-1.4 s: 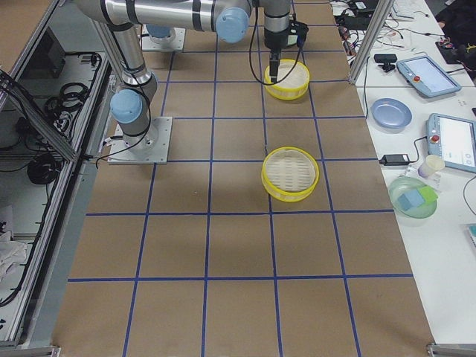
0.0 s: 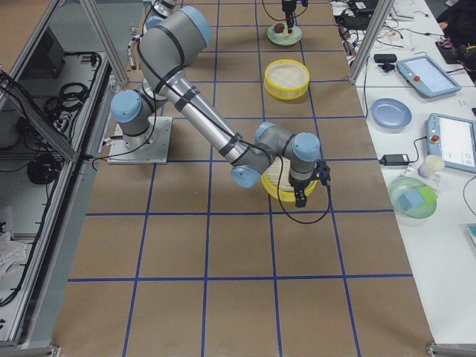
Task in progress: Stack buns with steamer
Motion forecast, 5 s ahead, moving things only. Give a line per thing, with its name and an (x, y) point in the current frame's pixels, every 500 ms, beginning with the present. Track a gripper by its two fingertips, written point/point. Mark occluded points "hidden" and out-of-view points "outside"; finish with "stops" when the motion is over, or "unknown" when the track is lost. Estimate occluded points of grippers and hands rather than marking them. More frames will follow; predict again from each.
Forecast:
yellow steamer tier: (290, 174) (290, 171) (290, 168) (289, 165) (292, 131) (295, 92) (294, 70) (291, 61) (290, 63) (290, 66) (289, 68)
white bun: (286, 35) (288, 43) (290, 51) (291, 59) hidden hidden hidden hidden hidden hidden hidden
left gripper: (300, 207)/(299, 196) (300, 201)/(298, 193) (299, 195)/(298, 189) (298, 190)/(297, 186) (296, 152)/(296, 149) (295, 111)/(295, 108) (288, 85)/(289, 82) (280, 72)/(281, 70) (279, 74)/(281, 72) (279, 76)/(281, 74) (278, 78)/(280, 76)
right gripper: (290, 33)/(289, 29) (292, 42)/(291, 38) (294, 51)/(292, 46) (297, 59)/(293, 55) outside outside outside outside outside outside outside

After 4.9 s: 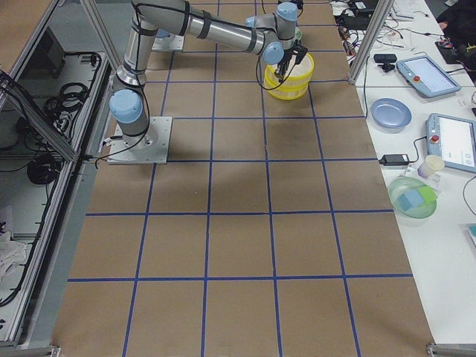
brown bun: hidden hidden hidden hidden hidden (290, 48) (294, 51) (297, 55) stops
left gripper: (278, 78)/(280, 76) (277, 80)/(280, 77) (279, 78)/(282, 74) (280, 76)/(281, 70) (272, 69)/(272, 64) (268, 65)/(268, 60) (268, 62)/(268, 57) (269, 59)/(268, 54) stops
right gripper: outside outside outside outside outside (291, 42)/(287, 38) (290, 32)/(288, 28) (290, 21)/(288, 17) (290, 14)/(289, 11) stops

